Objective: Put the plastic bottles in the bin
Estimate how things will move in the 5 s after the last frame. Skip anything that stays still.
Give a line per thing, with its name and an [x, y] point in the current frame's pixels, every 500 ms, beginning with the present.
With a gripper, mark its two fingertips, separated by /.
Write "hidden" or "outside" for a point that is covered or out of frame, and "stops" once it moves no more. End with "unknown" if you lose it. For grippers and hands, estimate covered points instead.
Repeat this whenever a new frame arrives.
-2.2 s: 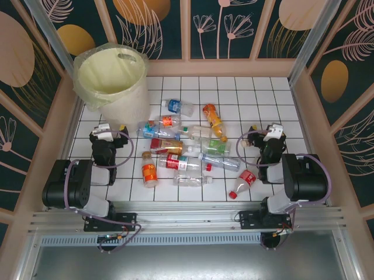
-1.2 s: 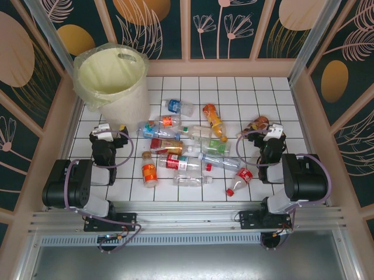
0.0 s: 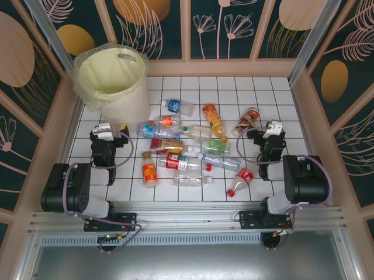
blue-tinted clear bottle with white cap: [220, 162] [220, 162] [220, 162] [220, 162] [220, 162] [220, 162] [218, 159] [218, 159] [214, 155] [211, 152] [212, 153]
robot's left gripper: [101, 127]/[122, 125] [96, 122]/[117, 117] [113, 124]/[127, 118] [137, 129]/[147, 126] stops
robot's right gripper: [255, 124]/[275, 128] [252, 116]/[272, 120] [234, 119]/[253, 123] [209, 150]/[228, 147] [213, 163]/[234, 161] [218, 162]/[239, 161] [216, 160]/[237, 158] [217, 162]/[238, 160] [215, 160]/[236, 157] [213, 158]/[234, 152] [208, 159]/[226, 150]

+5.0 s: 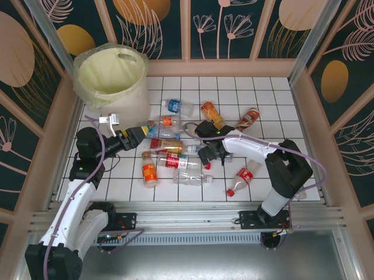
blue-tinted clear bottle with white cap: [212, 153] [214, 150] [214, 149] [213, 149] [209, 142] [196, 133] [188, 129] [184, 129] [169, 101] [144, 67] [125, 62]
robot's left gripper: [138, 130]/[147, 128] [138, 130]/[147, 128] [138, 130]/[147, 129] [138, 130]/[147, 129] [139, 130]/[149, 129] [163, 126]/[173, 125] [178, 122]/[185, 122] [181, 121]/[185, 121] [169, 94]/[175, 95] [134, 53]/[145, 52] [109, 42]/[121, 41]
robot's right gripper: [207, 159]/[226, 150] [209, 155]/[227, 148] [212, 157]/[226, 153] [212, 158]/[223, 154] [211, 155]/[221, 151] [198, 144]/[209, 140] [184, 142]/[192, 139] [181, 143]/[190, 139] [184, 142]/[197, 134] [197, 135]/[212, 126] [199, 136]/[215, 128]

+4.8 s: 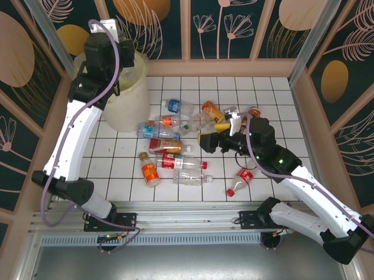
blue-tinted clear bottle with white cap: [127, 59] [123, 66] [120, 74] hidden hidden hidden hidden hidden hidden hidden hidden
robot's left gripper: [114, 43]/[126, 42] [110, 51]/[121, 50] [114, 69]/[124, 68] [120, 85]/[130, 84] [119, 89]/[133, 88] [114, 82]/[134, 79] [105, 84]/[127, 79] [115, 96]/[134, 94] [140, 123]/[151, 123] [143, 129]/[154, 129] [142, 128]/[154, 128]
robot's right gripper: [199, 135]/[215, 127] [200, 137]/[216, 129] [202, 140]/[218, 133] [202, 141]/[219, 135] [203, 142]/[219, 136] [204, 142]/[222, 137] [202, 146]/[219, 141] [191, 162]/[208, 153] [187, 174]/[202, 163] [186, 183]/[200, 171] [187, 179]/[202, 169]

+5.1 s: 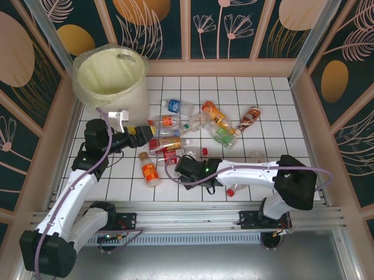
clear unlabelled bottle with white cap: [192, 174] [192, 176] [191, 176] [191, 172] [189, 158] [186, 149] [185, 147] [184, 143] [178, 134] [153, 102] [128, 69]
robot's left gripper: [142, 128]/[154, 128] [142, 128]/[154, 128] [142, 128]/[154, 128] [143, 129]/[154, 128] [155, 133]/[163, 133] [173, 137]/[179, 138] [179, 136]/[182, 136] [179, 135]/[182, 135] [174, 118]/[180, 119] [153, 76]/[166, 77] [111, 48]/[127, 47]
robot's right gripper: [187, 179]/[201, 169] [186, 186]/[202, 175] [189, 186]/[203, 176] [187, 184]/[198, 176] [186, 163]/[196, 159] [181, 156]/[188, 153] [181, 157]/[186, 154] [180, 157]/[187, 153] [188, 156]/[197, 150] [196, 156]/[207, 147] [196, 157]/[207, 148]

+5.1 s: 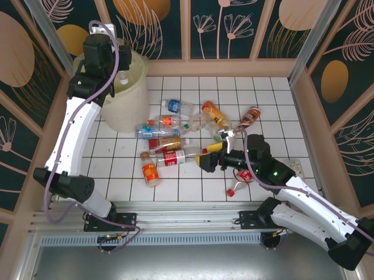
robot's left gripper: [107, 49]/[122, 48] [106, 62]/[119, 61] [112, 76]/[124, 75] [115, 83]/[126, 82] [112, 83]/[131, 81] [105, 77]/[126, 72] [112, 79]/[131, 76] [138, 114]/[149, 115] [140, 135]/[151, 136] [138, 138]/[150, 139] [137, 138]/[149, 139]
robot's right gripper: [196, 157]/[207, 148] [196, 157]/[207, 148] [196, 157]/[208, 149] [196, 157]/[208, 149] [196, 156]/[208, 149] [197, 156]/[210, 149] [197, 157]/[212, 150] [188, 163]/[203, 153] [181, 164]/[196, 150] [181, 163]/[194, 148] [184, 170]/[195, 156]

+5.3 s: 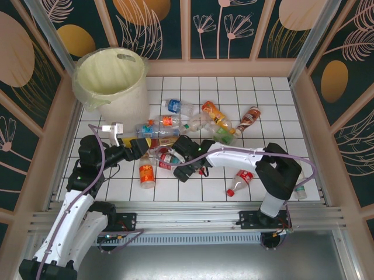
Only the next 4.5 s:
water bottle with red-white label and red cap: [176, 163] [176, 164] [176, 164] [179, 164] [181, 155] [180, 146] [181, 145] [181, 144] [175, 125] [151, 81]
robot's left gripper: [137, 139]/[149, 139] [137, 139]/[150, 139] [138, 139]/[150, 139] [138, 139]/[150, 139] [139, 137]/[150, 137] [156, 135]/[164, 135] [171, 134]/[176, 136] [173, 133]/[176, 134] [167, 115]/[173, 116] [140, 71]/[152, 72]
robot's right gripper: [181, 174]/[193, 160] [178, 175]/[189, 161] [178, 175]/[189, 163] [183, 177]/[192, 168] [181, 169]/[191, 162] [180, 159]/[188, 152] [177, 162]/[183, 155] [177, 161]/[184, 155] [184, 154]/[194, 143] [199, 144]/[214, 134]

